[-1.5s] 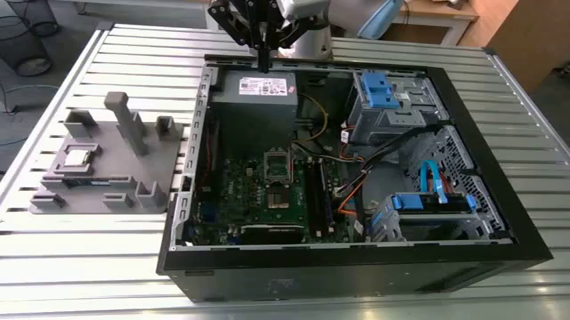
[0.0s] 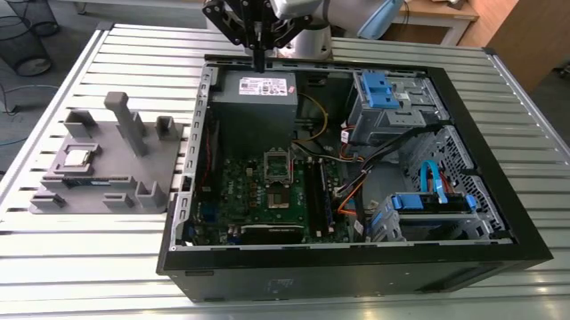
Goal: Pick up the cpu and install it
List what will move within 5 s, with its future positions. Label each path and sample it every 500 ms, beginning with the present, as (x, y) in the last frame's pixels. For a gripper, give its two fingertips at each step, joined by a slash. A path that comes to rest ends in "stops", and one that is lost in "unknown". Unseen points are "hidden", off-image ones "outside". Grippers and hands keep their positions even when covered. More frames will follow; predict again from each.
gripper: (261, 71)/(261, 71) (259, 70)/(259, 70) (258, 70)/(258, 70) (258, 70)/(258, 70) (256, 70)/(256, 70) (250, 70)/(250, 70) (244, 70)/(243, 70) (237, 70)/(237, 70) (230, 70)/(230, 70) (222, 70)/(222, 70) (215, 70)/(215, 70)

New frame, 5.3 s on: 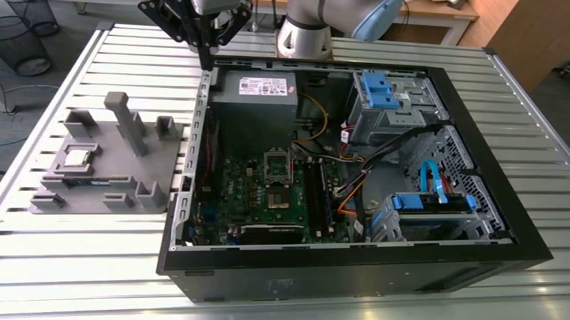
gripper: (211, 70)/(210, 70) (207, 69)/(206, 69) (206, 69)/(206, 69) (206, 69)/(206, 69) (203, 70)/(202, 69) (194, 70)/(194, 70) (186, 70)/(185, 70) (175, 71)/(174, 71) (162, 71)/(162, 71) (151, 72)/(151, 72) (141, 72)/(141, 72)

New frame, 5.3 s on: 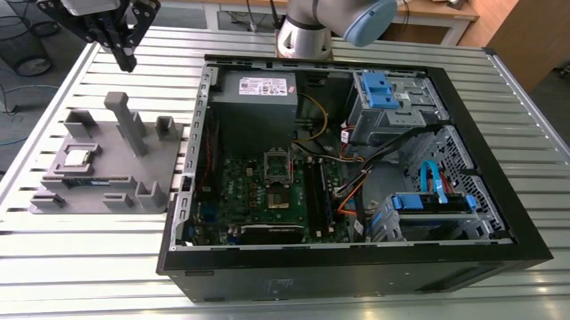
gripper: (135, 72)/(134, 72) (122, 73)/(121, 73) (108, 73)/(107, 73) (95, 74)/(95, 74) (86, 76)/(85, 76) (79, 79)/(79, 79) (74, 83)/(74, 83) (71, 87)/(70, 87) (69, 89)/(69, 89) (68, 91)/(68, 91) (64, 92)/(64, 92)

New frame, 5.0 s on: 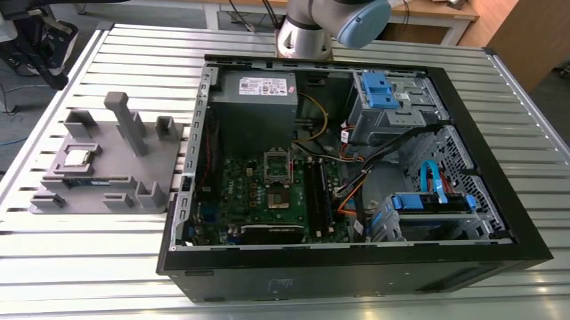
gripper: (64, 92)/(64, 92) (64, 93)/(64, 93) (64, 94)/(64, 94) (64, 97)/(63, 97) (64, 100)/(64, 100) (64, 101)/(64, 101) (64, 101)/(64, 101) (63, 101)/(62, 101) (62, 101)/(62, 101) stops

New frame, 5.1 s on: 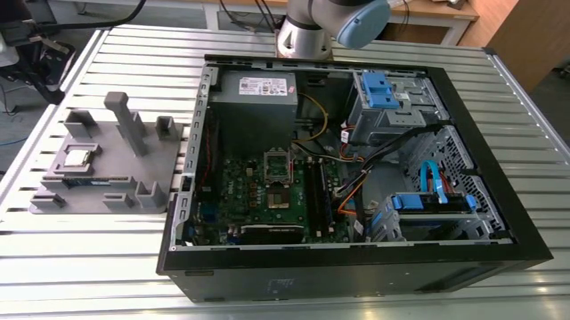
gripper: (61, 107)/(61, 107) (61, 111)/(61, 111) (61, 115)/(61, 115) (61, 118)/(61, 118) (61, 121)/(61, 121) (61, 124)/(60, 124) (61, 127)/(61, 127) (62, 129)/(61, 129) stops

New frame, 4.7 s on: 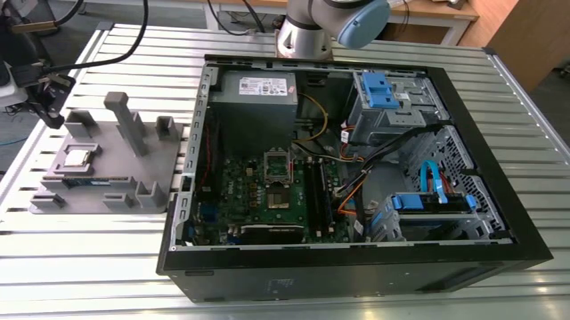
gripper: (62, 131)/(62, 131) (63, 133)/(63, 133) (65, 136)/(64, 136) (66, 139)/(65, 139) (67, 143)/(67, 143) (68, 145)/(68, 145) (70, 148)/(70, 148) stops

